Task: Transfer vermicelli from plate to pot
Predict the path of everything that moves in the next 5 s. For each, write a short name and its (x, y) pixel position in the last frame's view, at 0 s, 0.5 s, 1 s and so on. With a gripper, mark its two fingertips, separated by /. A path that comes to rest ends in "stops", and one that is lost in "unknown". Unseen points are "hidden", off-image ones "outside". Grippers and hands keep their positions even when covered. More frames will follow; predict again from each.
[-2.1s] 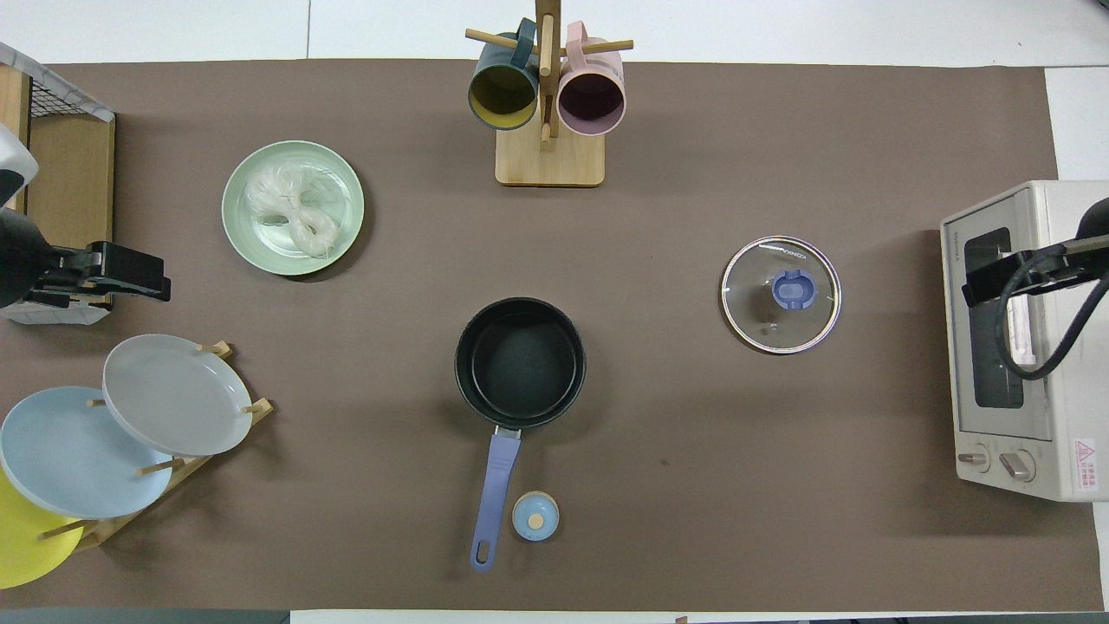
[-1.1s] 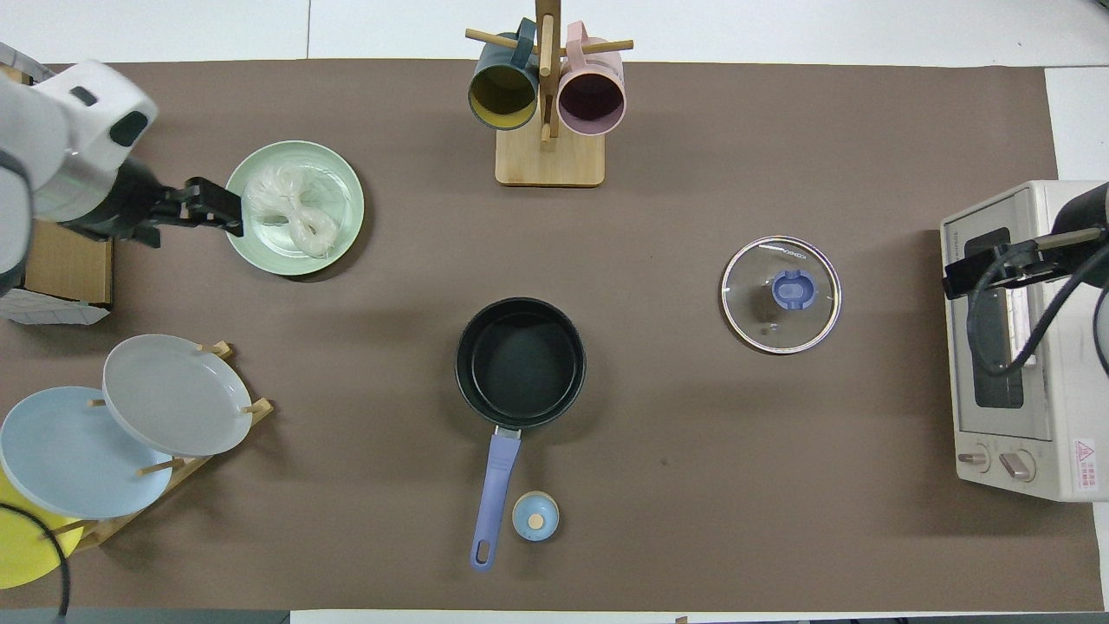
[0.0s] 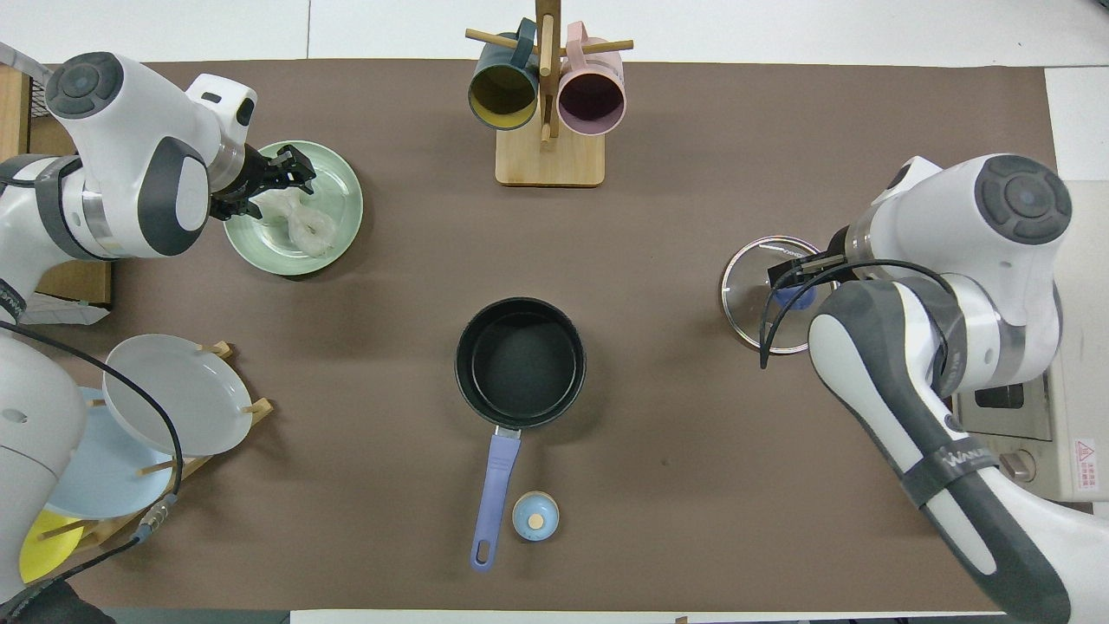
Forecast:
white vermicelli bundle: (293, 208) (296, 210) (298, 211) (455, 336) (544, 404) (531, 388) (522, 378) (515, 368) (515, 367) hidden hidden
glass lid with blue knob: (782, 295) (782, 295) (782, 295) (780, 295) (776, 292) (766, 284) (739, 279) (703, 277) (605, 312) hidden hidden
robot's left gripper: (304, 186)/(257, 209) (292, 186)/(279, 192) (300, 188)/(287, 195) (504, 328)/(489, 335) (529, 370)/(516, 376) (528, 355)/(516, 360) (508, 341)/(497, 345) (397, 292)/(322, 325) (184, 277)/(93, 298) (143, 285)/(47, 298) (149, 283)/(53, 294)
robot's right gripper: (847, 266)/(782, 279) (821, 284)/(760, 297) (817, 286)/(759, 300) (809, 284)/(766, 296) (808, 284)/(768, 297) (800, 269)/(759, 285) (763, 261)/(719, 277) (730, 257)/(683, 272) (618, 308)/(567, 315) (539, 347)/(490, 353) (535, 355)/(487, 361)

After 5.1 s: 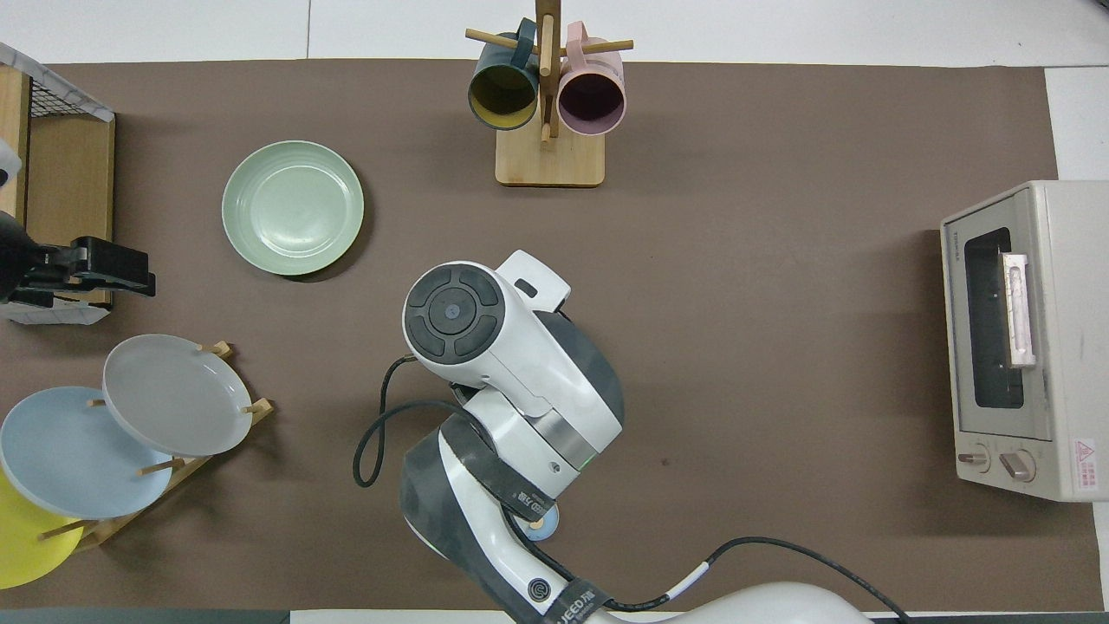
robot's left gripper: (153, 284)/(58, 295) (172, 287)/(79, 296) (174, 287)/(80, 296) stops
robot's right gripper: (535, 355)/(488, 362) (543, 362)/(495, 368) (545, 363)/(498, 369) (544, 362)/(496, 368) (548, 358)/(492, 365) (585, 322)/(514, 326) (701, 268)/(622, 274) (939, 239)/(844, 243) (1013, 259)/(921, 269) (1045, 294)/(950, 304) (1058, 288)/(963, 299)

